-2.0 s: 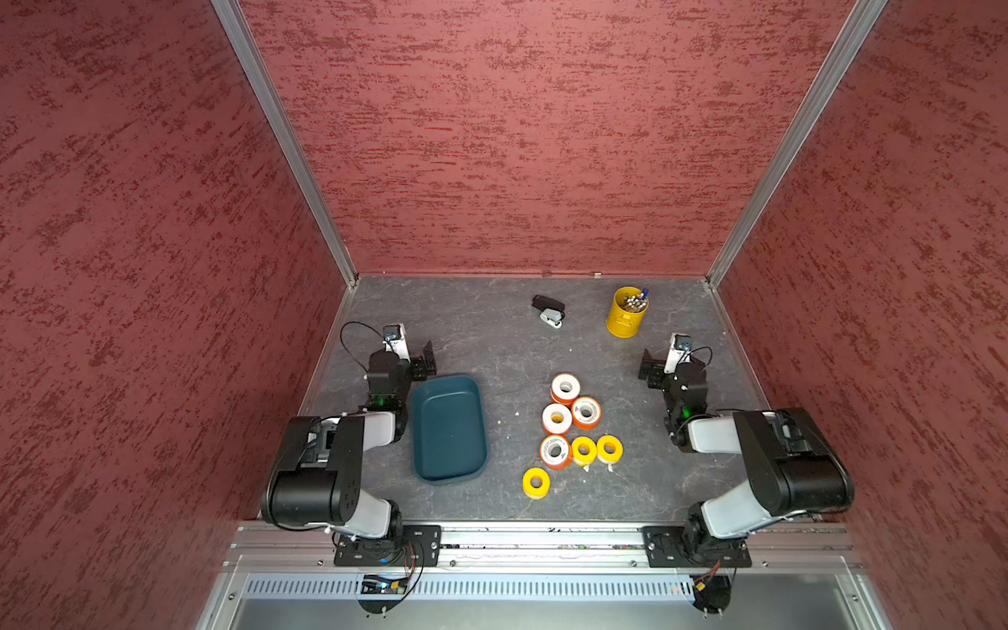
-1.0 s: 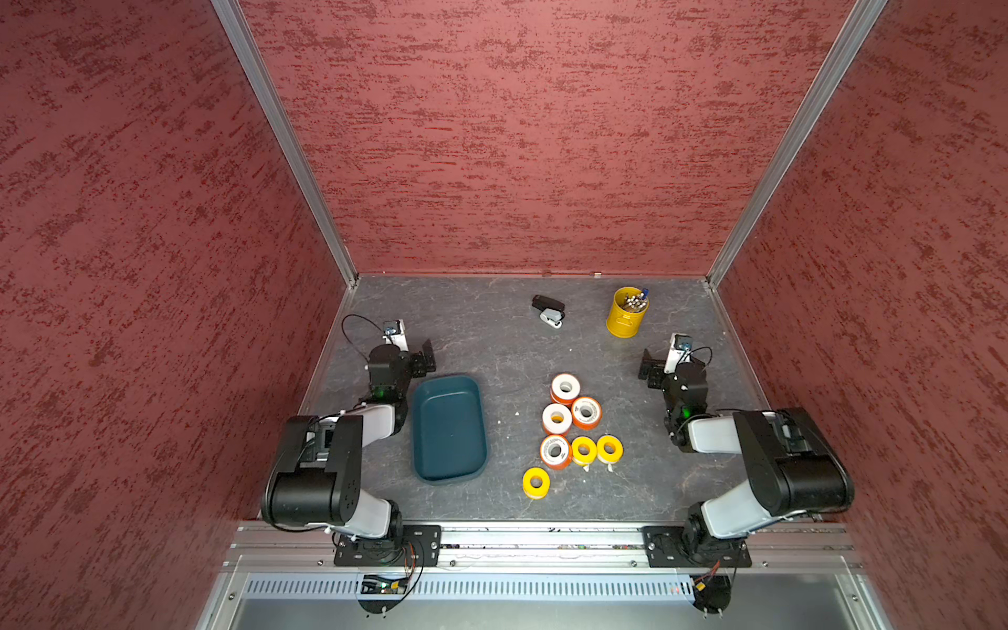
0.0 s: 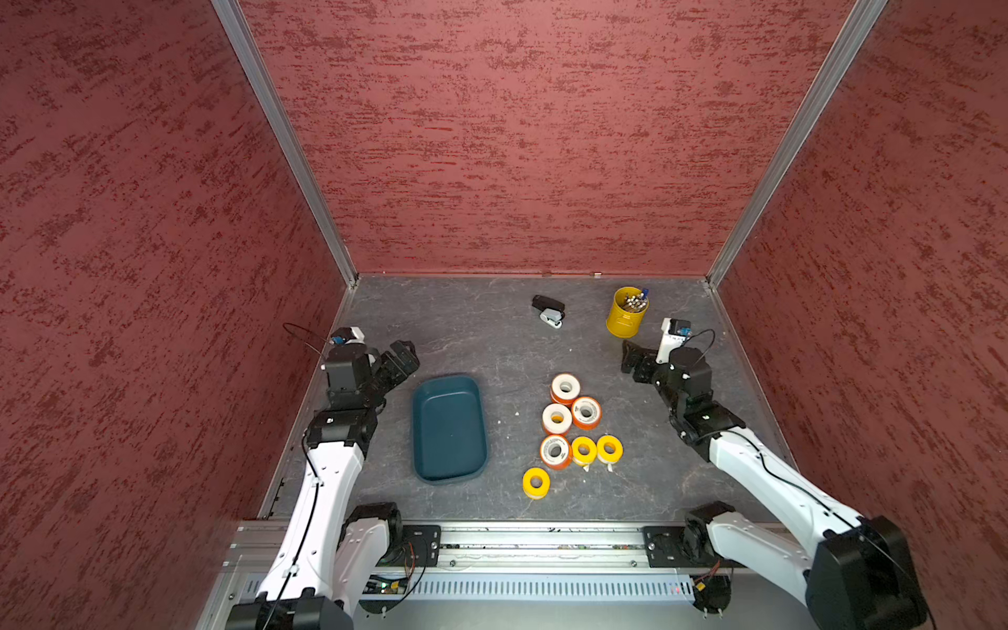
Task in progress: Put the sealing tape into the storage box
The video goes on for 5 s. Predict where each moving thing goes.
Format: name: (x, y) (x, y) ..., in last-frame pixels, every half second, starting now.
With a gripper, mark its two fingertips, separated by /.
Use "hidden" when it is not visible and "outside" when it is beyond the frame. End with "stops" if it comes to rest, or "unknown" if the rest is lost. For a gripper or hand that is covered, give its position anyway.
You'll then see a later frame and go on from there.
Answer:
teal storage box: (449, 427) (451, 426) (455, 425) (480, 406) (500, 394) stops
robot's left gripper: (380, 367)/(411, 345) (408, 433)/(436, 412) (420, 439)/(436, 430) (448, 408)/(451, 407) (468, 393)/(471, 392) (463, 394)/(469, 394) (456, 393)/(472, 392) (429, 380)/(469, 375) (396, 406)/(437, 394) stops
robot's right gripper: (624, 342)/(661, 347) (610, 353)/(645, 355) (609, 354)/(645, 356) (607, 355)/(643, 356) (604, 356)/(641, 357) (603, 357)/(639, 358) (602, 358)/(638, 359) (602, 361)/(639, 362) (602, 362)/(639, 362) (581, 348)/(617, 346) (551, 376)/(584, 366)

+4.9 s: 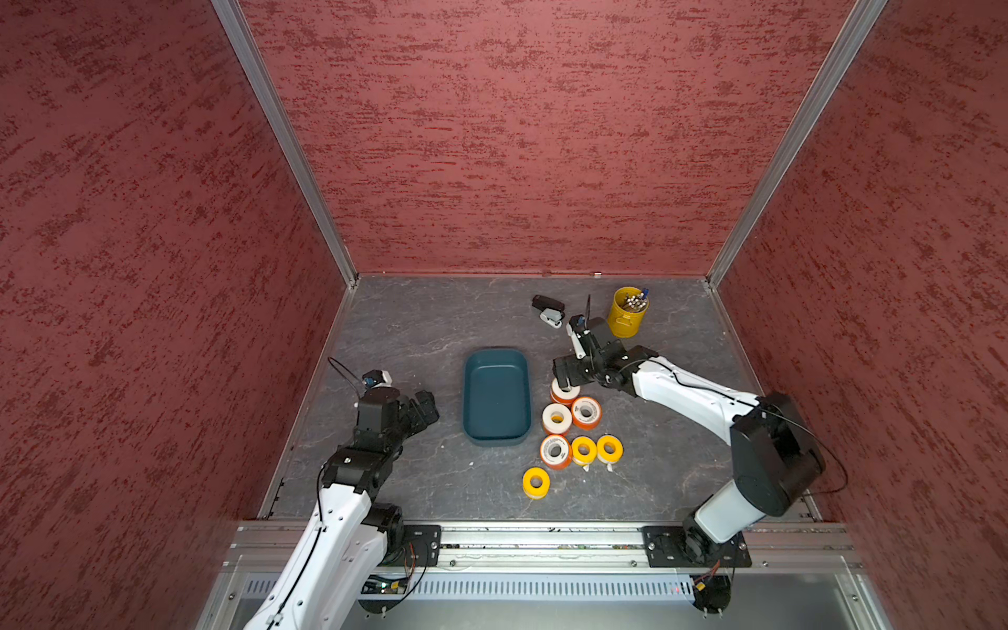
white and orange tape roll: (565, 387) (565, 387) (565, 387) (565, 387) hidden hidden hidden hidden (512, 375) stops
robot's right gripper: (555, 370)/(588, 361) (544, 386)/(576, 373) (551, 394)/(579, 381) (555, 391)/(578, 380) (536, 362)/(560, 351) (489, 372)/(511, 358) (493, 377)/(514, 362) (498, 375)/(519, 358) (500, 374)/(522, 355) (502, 371)/(525, 352) (541, 373)/(570, 356)

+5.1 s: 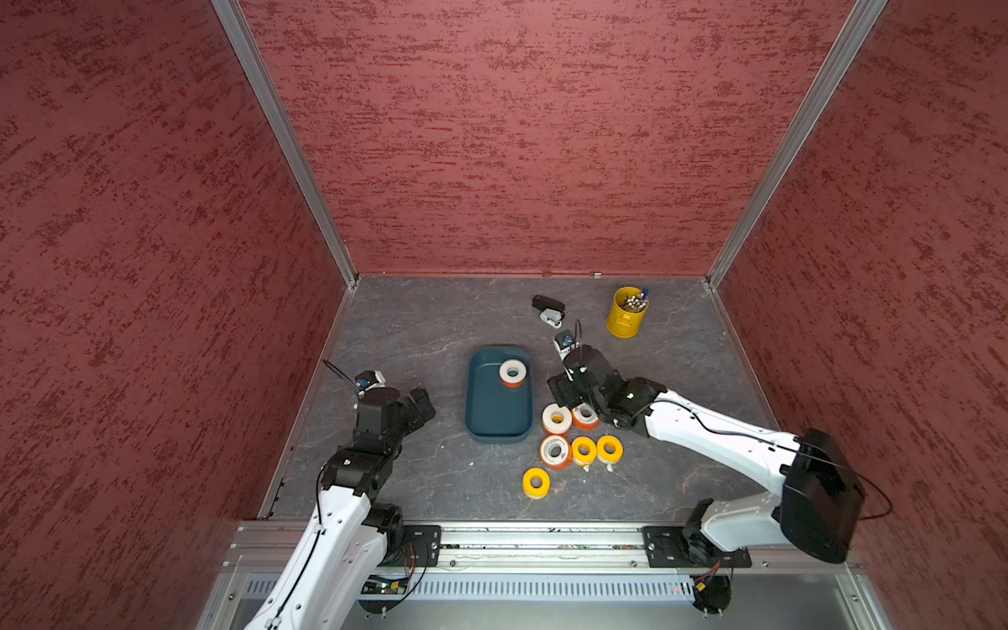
white and orange tape roll: (586, 411) (586, 411) (586, 411) (586, 411) (586, 411) (586, 411) (586, 411) (584, 406) (561, 383) (504, 381) (497, 397)
robot's left gripper: (390, 412)/(425, 393) (392, 414)/(427, 395) (398, 414)/(434, 396) (475, 375)/(514, 381) (565, 380)/(597, 400) (580, 396)/(609, 419) (575, 400)/(601, 422) (575, 399)/(596, 418) (557, 362)/(581, 375) (493, 380)/(519, 388) (486, 393)/(512, 401)
robot's right gripper: (553, 378)/(583, 362) (602, 397)/(638, 389) (619, 399)/(657, 397) stops

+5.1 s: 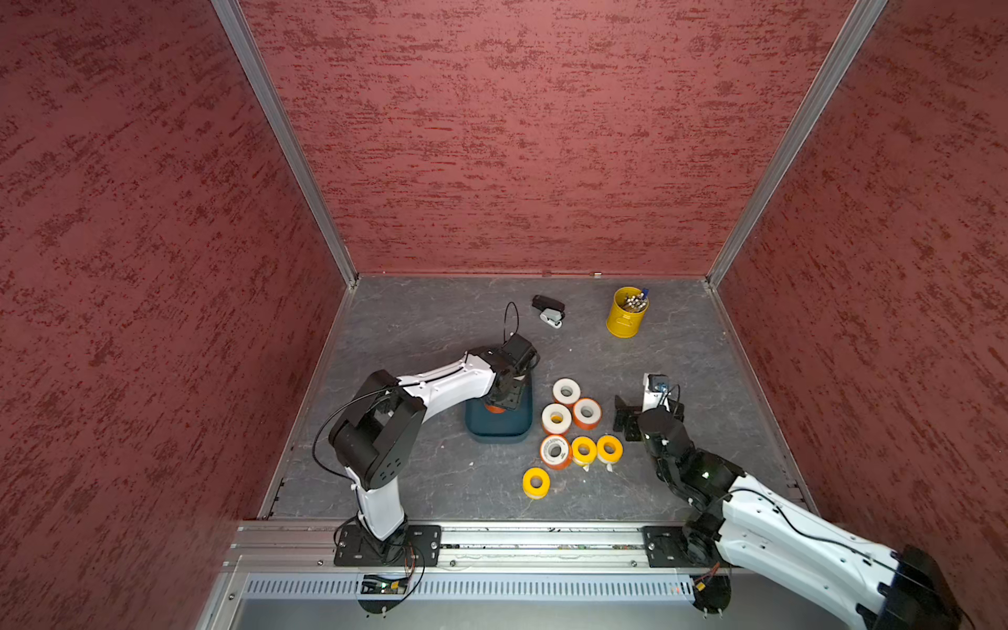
robot's left gripper: (485, 393)/(511, 400) (481, 391)/(506, 398) (476, 387)/(507, 395) (480, 381)/(513, 391) (453, 379)/(491, 384) (422, 412)/(462, 411) (428, 415)/(467, 414) stops
robot's right gripper: (617, 398)/(658, 397) (617, 398)/(658, 397) (616, 398)/(657, 397) (615, 398)/(656, 397) (613, 400)/(654, 398) (608, 403)/(648, 398) (568, 377)/(606, 366) (536, 374)/(569, 361) (545, 383)/(578, 371) (552, 396)/(581, 387) (554, 395)/(577, 387)

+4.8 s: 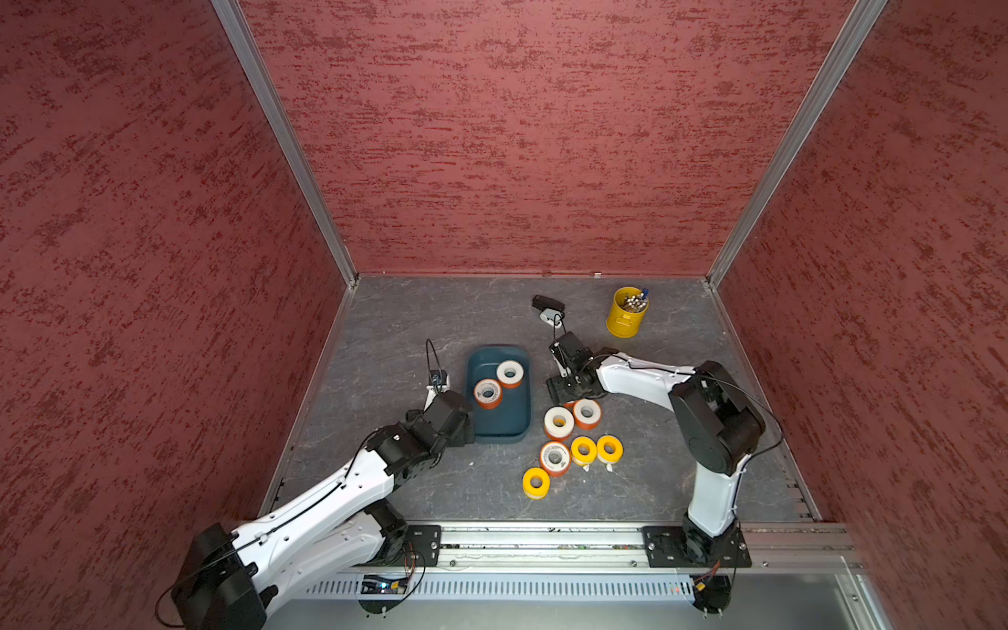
white and orange tape roll: (569, 394) (564, 384) (559, 375) hidden hidden (512, 394) (513, 397) (513, 402) stops
robot's right gripper: (554, 395)/(577, 387) (552, 392)/(575, 384) (543, 374)/(566, 367) (511, 356)/(534, 347) (495, 366)/(517, 355) (496, 390)/(517, 377) (498, 401)/(518, 386) (499, 407)/(518, 390) (498, 407)/(517, 390) (499, 410)/(517, 393) (500, 415)/(518, 397)

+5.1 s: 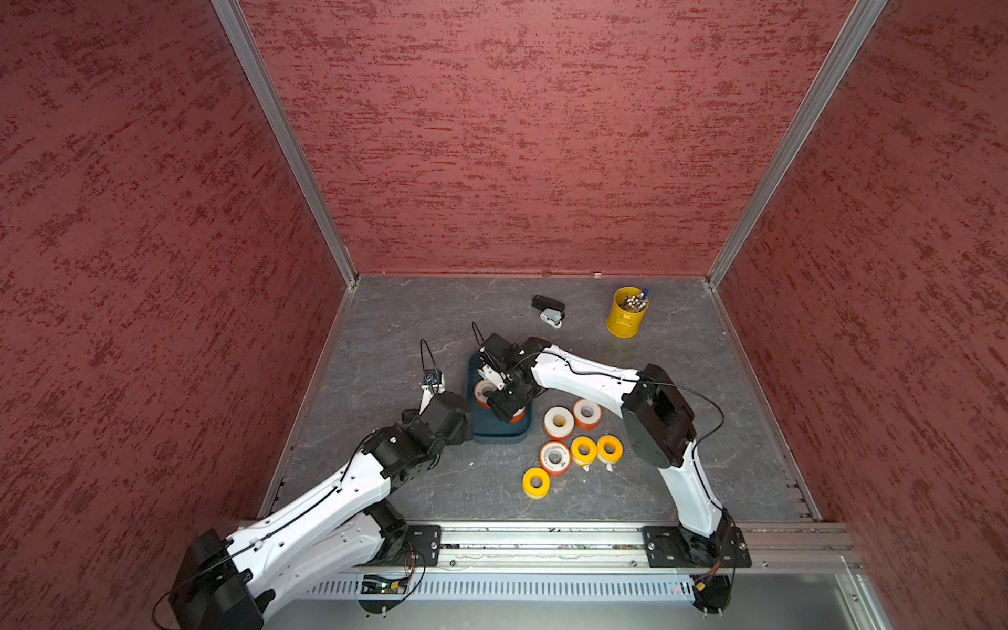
robot's left gripper: (426, 414)/(465, 412) (425, 414)/(465, 412) (425, 414)/(465, 412) (425, 413)/(465, 411) (427, 414)/(468, 413) (454, 402)/(493, 407) (523, 382)/(560, 396) (561, 386)/(595, 402) (548, 400)/(583, 416) (544, 409)/(579, 425) (544, 412)/(577, 427)
robot's right gripper: (500, 415)/(518, 397) (500, 414)/(520, 394) (500, 413)/(521, 391) (503, 385)/(529, 364) (555, 376)/(586, 359) (601, 404)/(636, 395) (613, 409)/(647, 403) stops

